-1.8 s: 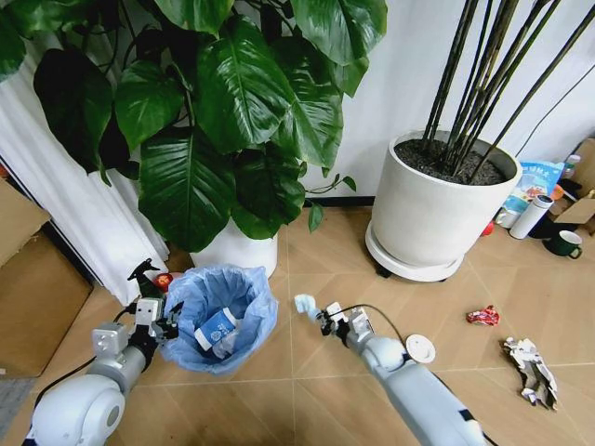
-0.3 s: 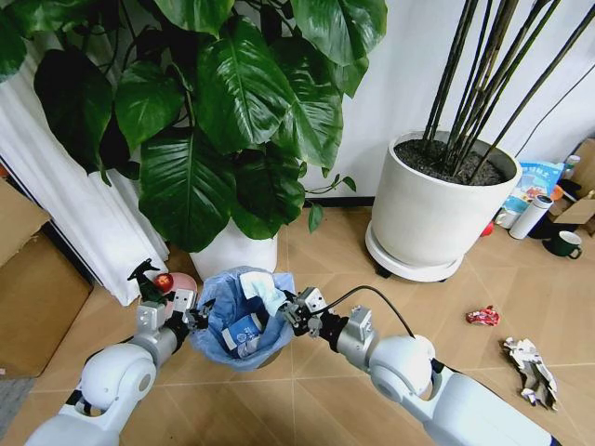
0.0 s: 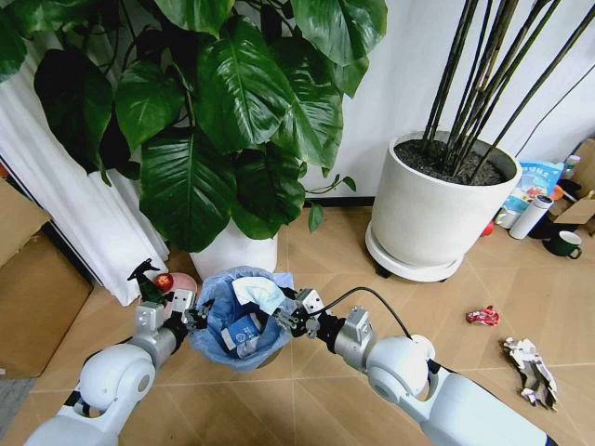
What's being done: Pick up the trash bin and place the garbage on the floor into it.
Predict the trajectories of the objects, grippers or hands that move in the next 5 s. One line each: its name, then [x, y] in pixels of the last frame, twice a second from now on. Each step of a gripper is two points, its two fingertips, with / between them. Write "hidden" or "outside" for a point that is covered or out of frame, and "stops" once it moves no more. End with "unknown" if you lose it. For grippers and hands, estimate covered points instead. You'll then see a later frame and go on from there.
light blue face mask: [258, 293] [246, 334] [238, 336] [235, 336] [235, 337] [236, 339] [235, 338] [236, 339] [237, 342] [238, 346] [239, 348]
black and white toothpaste box: [368, 335] [368, 335] [368, 335] [368, 335] [368, 335] [368, 335] [368, 335] [368, 336] [358, 292] [322, 273] [292, 278]
robot's right gripper: [276, 291]/[264, 303] [284, 285]/[258, 311] [294, 276]/[266, 302] [359, 268]/[328, 284] [400, 314]/[371, 320] [382, 324]/[355, 326] [377, 329]/[362, 330] [370, 333]/[370, 333] [370, 302]/[370, 302] [327, 262]/[327, 262] [284, 271]/[284, 271]

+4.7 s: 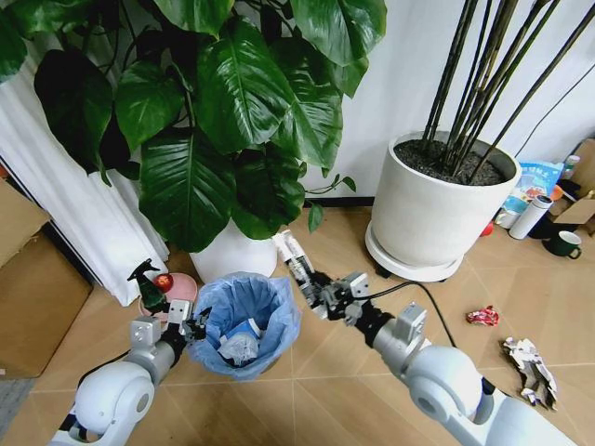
black and white toothpaste box: [301, 274] [286, 281] [271, 288] [260, 294] [260, 295] stops
robot's right gripper: [311, 272]/[311, 272] [266, 279]/[266, 279] [264, 278]/[253, 288] [290, 251]/[262, 269] [392, 257]/[359, 264] [451, 322]/[419, 318] [450, 346]/[419, 336] [451, 352]/[421, 340] [447, 355]/[418, 343] [443, 356]/[418, 345] [435, 353]/[425, 349]

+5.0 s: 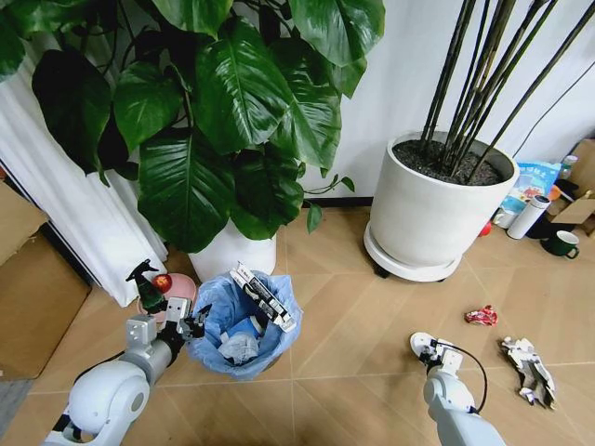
white plastic cup lid: [424, 347] [404, 314] [384, 282] [341, 277] [281, 291] [269, 307] [263, 325] [260, 338] [258, 346] stops
robot's right gripper: [435, 353]/[425, 349] [428, 350]/[428, 350] [416, 308]/[416, 308] [341, 256]/[341, 256] [289, 288]/[289, 288] [277, 301]/[274, 302] [288, 295]/[267, 306] [295, 292]/[263, 309] [338, 259]/[305, 272] [397, 264]/[362, 271] [409, 270]/[375, 274]

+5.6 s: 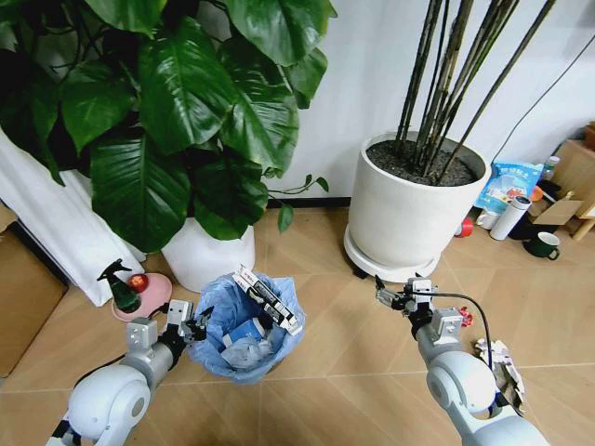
trash bin with blue liner: [246, 327] [248, 328] [249, 328] [250, 327] [251, 325] [249, 329] [250, 328] [250, 326] [251, 328] [258, 326] [265, 323]
light blue face mask: [242, 353] [243, 354] [245, 355] [246, 354] [247, 352] [245, 355] [245, 354] [245, 353] [246, 355] [253, 353] [259, 351]
black and white toothpaste box: [268, 300] [269, 300] [270, 300] [271, 299] [272, 298] [271, 301] [272, 301] [271, 299] [273, 301] [277, 316] [280, 330]
crumpled white and brown cardboard: [500, 374] hidden [416, 375] [414, 375] [409, 375] [409, 375] [409, 375] [405, 371] [417, 321] [368, 313] [319, 305]
crumpled red wrapper: [457, 317] [426, 317] [396, 318] [381, 319] stops
robot's left gripper: [211, 309]/[211, 309] [212, 309]/[212, 309] [213, 310]/[213, 310] [214, 309]/[214, 309] [215, 308]/[215, 308] [215, 309]/[215, 310] [215, 309]/[215, 309] [214, 308]/[214, 308] [216, 309]/[216, 309] [221, 309]/[221, 309] [233, 308]/[233, 308]
robot's right gripper: [413, 274]/[378, 276] [414, 275]/[380, 278] [416, 278]/[382, 280] [430, 297]/[395, 300] [450, 350]/[415, 346] [444, 371]/[412, 366] [424, 369]/[411, 367] [416, 364]/[416, 364] [429, 306]/[429, 306] [367, 263]/[366, 263] [321, 275]/[321, 275]

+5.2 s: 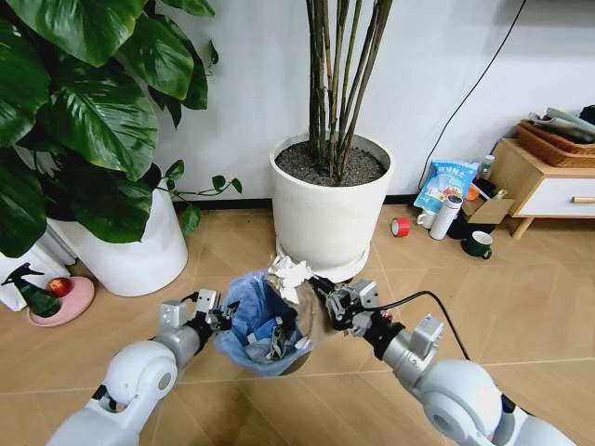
crumpled white and brown cardboard: [299, 302] [297, 300] [295, 300] [291, 294] [282, 309] [273, 315] [264, 321] [259, 326] stops
robot's left gripper: [237, 304]/[237, 304] [236, 304]/[236, 304] [237, 304]/[237, 304] [237, 306]/[237, 306] [236, 304]/[236, 304] [231, 301]/[231, 301] stops
robot's right gripper: [312, 279]/[312, 279] [316, 275]/[307, 281] [328, 268]/[301, 286] [329, 255]/[297, 277] [331, 266]/[300, 287] [340, 251]/[308, 270] [400, 262]/[367, 268] [395, 301]/[367, 300] [398, 320]/[370, 312] [396, 327]/[369, 317] [392, 328]/[373, 320]

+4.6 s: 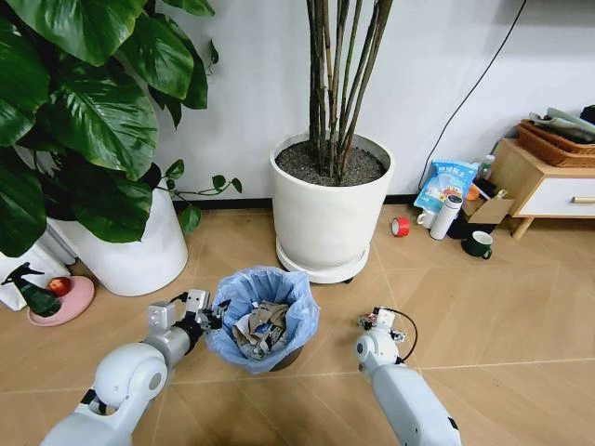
trash bin with blue liner: [263, 320] [263, 320] [261, 319] [262, 321] [263, 322] [263, 318] [264, 309] [264, 309] [263, 310] [249, 312] [225, 307]
light blue face mask: [251, 348] [250, 348] [249, 348] [249, 350] [250, 351] [252, 347] [255, 339] [255, 338] [250, 339] [236, 342] [213, 337]
black and white toothpaste box: [272, 337] [271, 337] [271, 336] [271, 338] [271, 340] [273, 336] [276, 328] [276, 327] [271, 328] [258, 331] [234, 324]
crumpled white and brown cardboard: [260, 325] [259, 325] [258, 324] [258, 326] [259, 328] [261, 324] [264, 317] [264, 315] [259, 315] [246, 318] [223, 313]
crumpled red wrapper: [377, 319] [378, 319] [378, 319] [379, 309] [367, 274] [331, 253] [285, 275] [284, 329] [280, 329] [267, 332] [244, 324]
robot's left gripper: [228, 302]/[228, 302] [228, 302]/[228, 302] [227, 301]/[227, 301] [228, 302]/[228, 302] [227, 304]/[227, 304] [230, 302]/[230, 302] [233, 293]/[234, 293] [233, 292]/[234, 293] [227, 294]/[227, 295] [212, 298]/[212, 298] [183, 298]/[183, 298]
robot's right gripper: [394, 328]/[368, 317] [389, 327]/[374, 321] [382, 326]/[378, 324] [384, 317]/[383, 317] [381, 279]/[380, 279] [332, 254]/[331, 255] [297, 281]/[296, 281] [304, 278]/[288, 284] [365, 233]/[330, 244] [422, 243]/[383, 248] [456, 255]/[413, 257]

